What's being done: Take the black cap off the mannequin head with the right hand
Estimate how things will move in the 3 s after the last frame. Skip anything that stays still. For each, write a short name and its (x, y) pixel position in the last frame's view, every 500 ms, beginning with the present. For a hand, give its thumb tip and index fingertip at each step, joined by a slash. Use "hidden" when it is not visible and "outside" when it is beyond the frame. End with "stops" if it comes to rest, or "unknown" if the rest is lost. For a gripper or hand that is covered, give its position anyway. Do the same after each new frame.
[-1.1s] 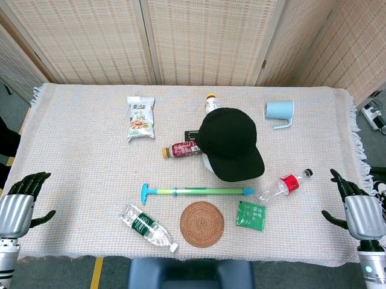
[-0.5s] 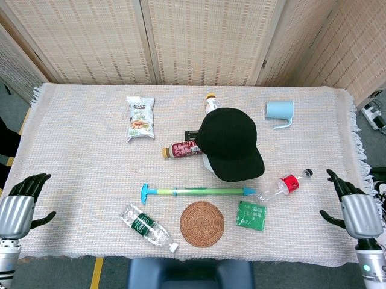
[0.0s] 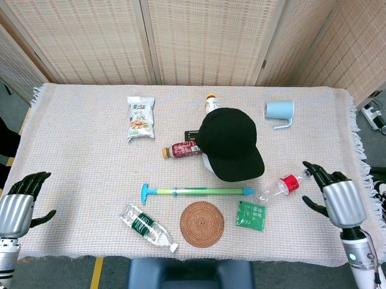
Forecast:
black baseball cap: (230, 144) (230, 144) (230, 142) (239, 127) (272, 110) (291, 123) (288, 138)
right robot hand: (303, 197)/(303, 162) (259, 183)/(259, 151) (244, 177)/(245, 158) (249, 163)/(253, 151) (274, 144)/(279, 135) (292, 151)/(293, 140) (288, 168)/(287, 140)

